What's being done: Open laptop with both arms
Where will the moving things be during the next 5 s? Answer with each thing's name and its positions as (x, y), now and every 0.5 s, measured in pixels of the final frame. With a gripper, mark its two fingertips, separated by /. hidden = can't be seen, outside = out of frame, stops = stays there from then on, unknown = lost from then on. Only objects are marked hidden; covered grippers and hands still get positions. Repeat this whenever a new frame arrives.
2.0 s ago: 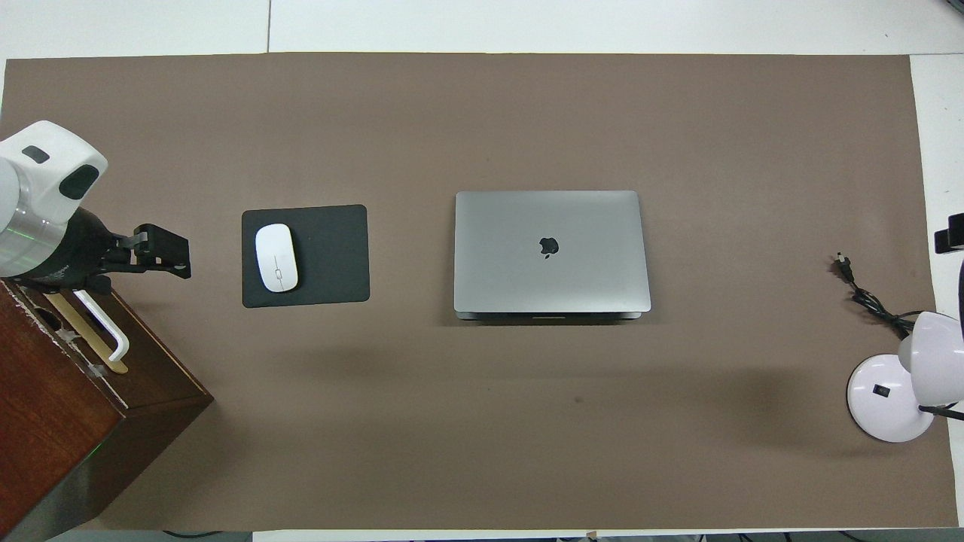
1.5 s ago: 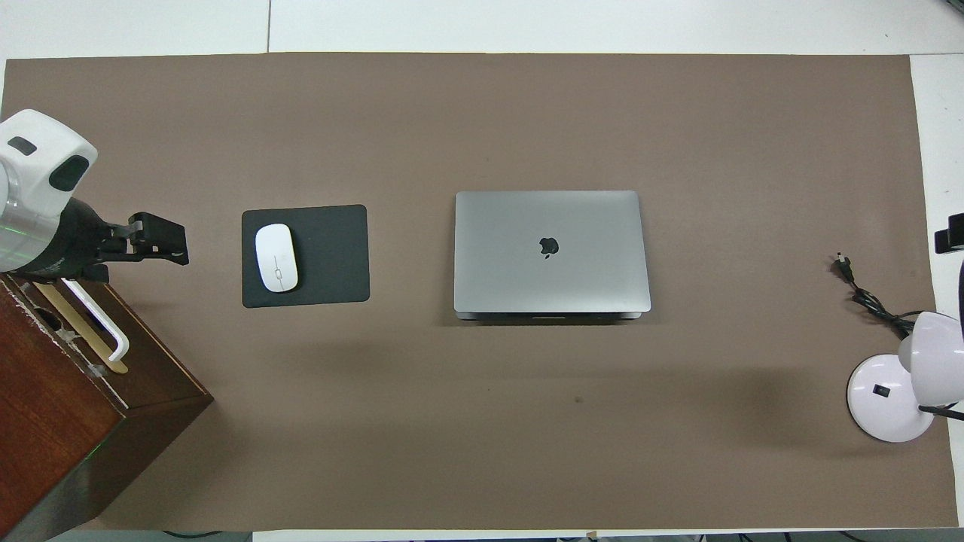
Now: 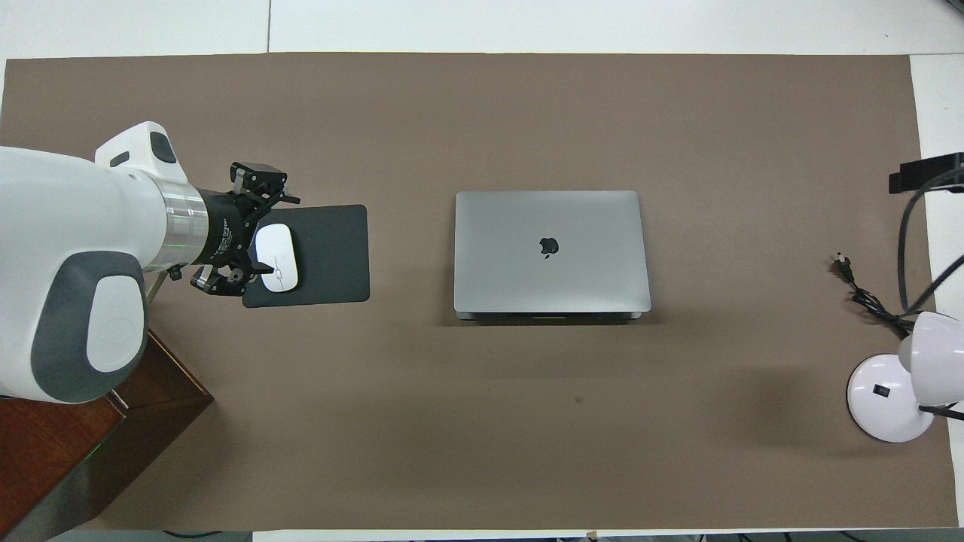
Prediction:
robot's left gripper: (290, 198)/(267, 263) (343, 214)/(327, 282) (354, 243)/(355, 267) (362, 260)/(362, 260) (392, 278)/(392, 278) (408, 296)/(409, 296) (436, 320)/(437, 320) (449, 318)/(450, 319) (462, 312)/(462, 313) (468, 308)/(468, 308) (468, 308)/(469, 309)
robot's right gripper: outside/(898, 184) (877, 135)/(809, 134) (806, 127)/(751, 113) (722, 144)/(682, 111) (653, 183)/(626, 138) (617, 232)/(598, 185) (595, 278)/(583, 231) (586, 302)/(574, 256) (570, 324)/(556, 280) (585, 317)/(572, 272) (584, 319)/(570, 274)

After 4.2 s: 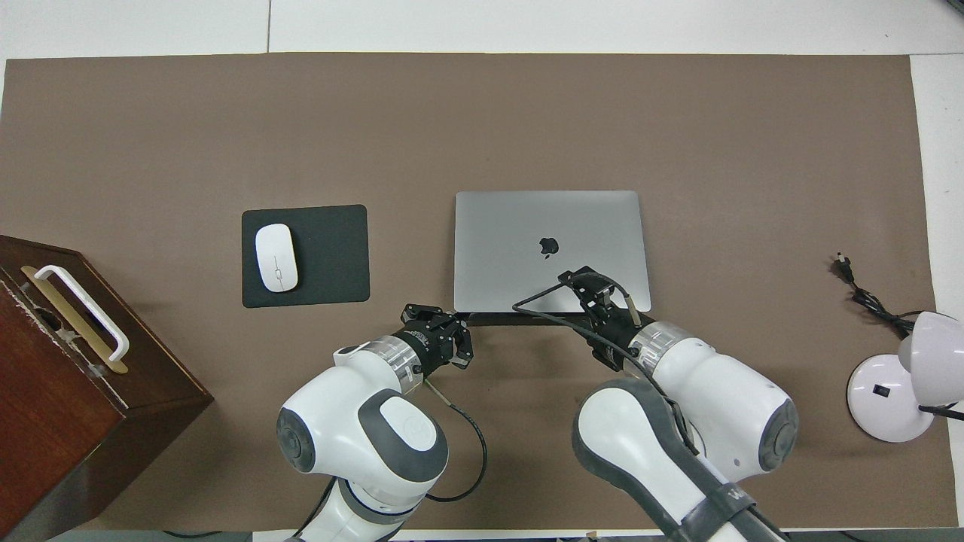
robot's right gripper: (576, 323)/(562, 278) (587, 316)/(574, 272) (580, 322)/(567, 277) (571, 328)/(557, 283) (567, 331)/(553, 287) (564, 334)/(549, 290) (565, 337)/(550, 293) (570, 329)/(554, 286) (566, 318)/(550, 275) (563, 315)/(547, 271) (563, 300)/(548, 256)

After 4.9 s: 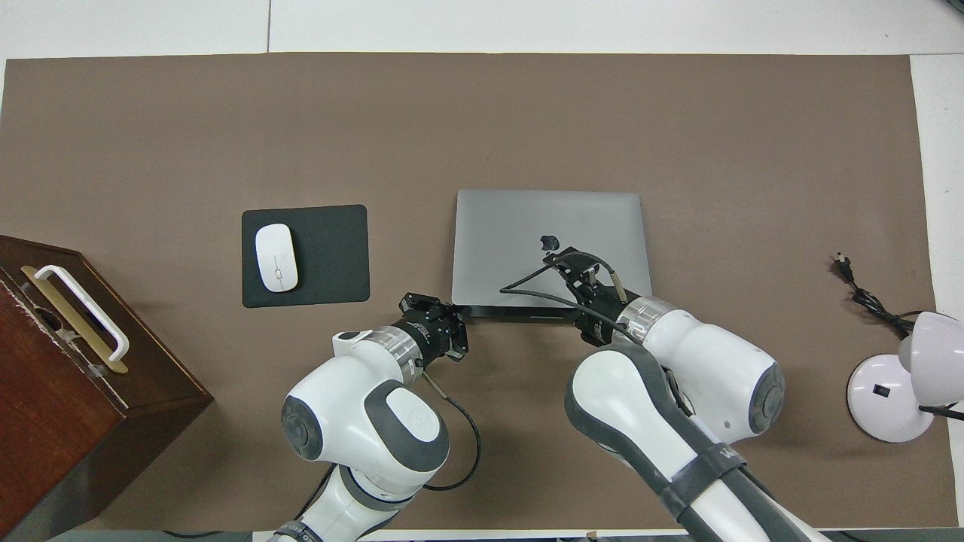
silver laptop: (550, 254) (551, 254) (551, 254) (551, 253) (551, 253) (551, 249) (553, 237) (553, 228) stops
robot's right gripper: (563, 305)/(548, 261) (563, 288)/(549, 242) (557, 272)/(543, 225) (564, 232)/(555, 181) (578, 205)/(572, 152) (593, 185)/(588, 131) (600, 164)/(598, 108) (597, 152)/(594, 96) (601, 136)/(599, 78) (574, 136)/(577, 72) (553, 133)/(563, 62)

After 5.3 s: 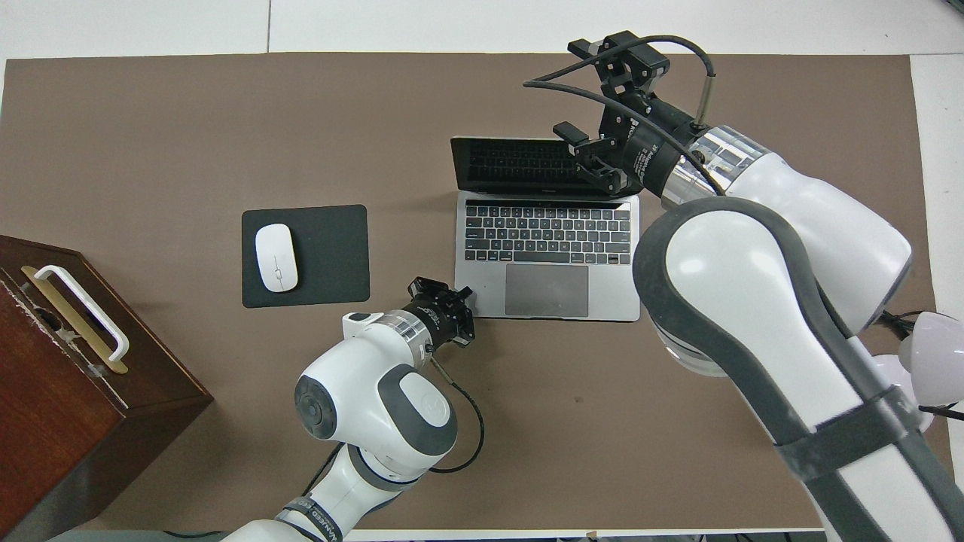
robot's left gripper: (466, 288)/(467, 289) (454, 258)/(455, 259) (429, 233)/(429, 233) (381, 199)/(382, 199) (343, 164)/(343, 165) (327, 172)/(328, 173) (299, 213)/(299, 213) (270, 273)/(270, 273) (226, 305)/(199, 323) (170, 301)/(96, 326) (166, 303)/(92, 325)
robot's right gripper: (559, 125)/(573, 50) (602, 59)/outside (652, 3)/outside outside outside outside (878, 88)/(797, 96) outside/(902, 186) outside/(893, 244) outside/(890, 251) outside/(899, 248)

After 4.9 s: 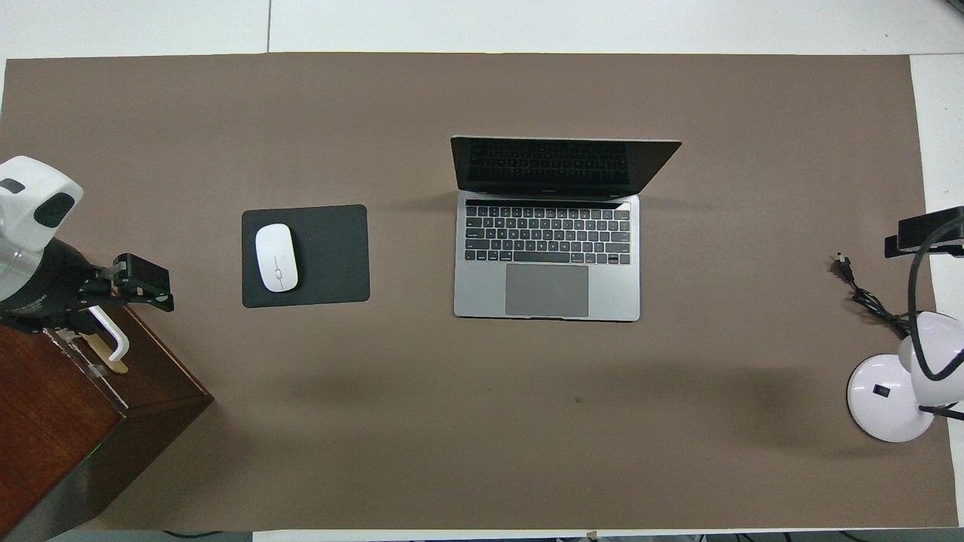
robot's left gripper: (165, 302)/(91, 325) (164, 287)/(91, 304) (171, 267)/(102, 281) (174, 264)/(105, 277) (159, 255)/(86, 268) (159, 257)/(86, 270) (160, 257)/(87, 270) (158, 248)/(84, 260) (152, 246)/(78, 259) stops

